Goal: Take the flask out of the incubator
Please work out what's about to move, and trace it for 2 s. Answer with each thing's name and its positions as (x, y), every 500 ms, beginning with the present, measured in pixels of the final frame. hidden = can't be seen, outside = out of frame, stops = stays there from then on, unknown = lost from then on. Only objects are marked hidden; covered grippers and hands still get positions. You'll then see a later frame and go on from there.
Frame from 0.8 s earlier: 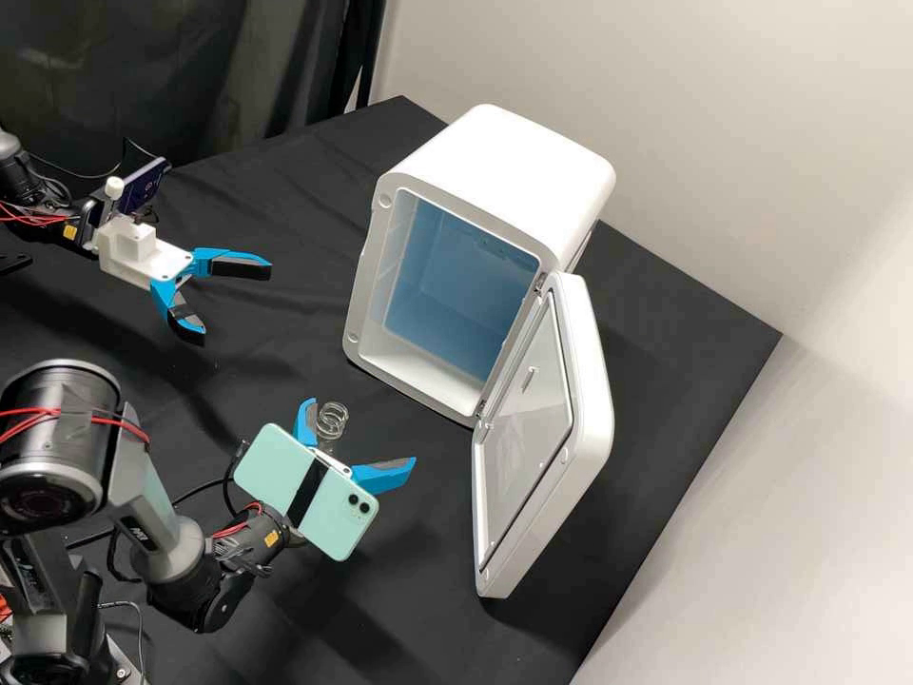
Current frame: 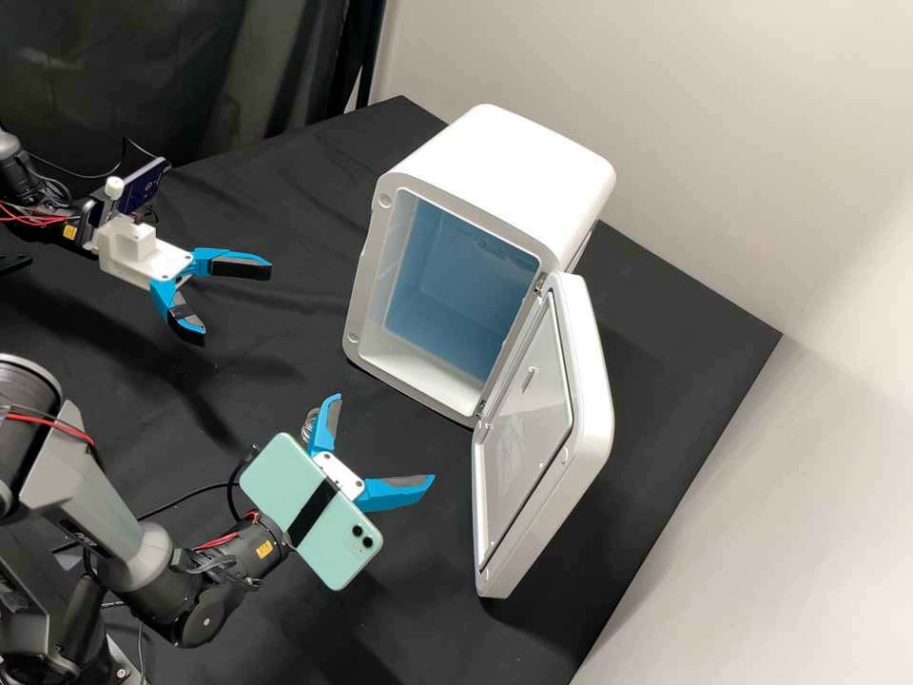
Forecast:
robot's right gripper: (386, 479) (389, 490) (407, 503) (416, 506) (423, 502)

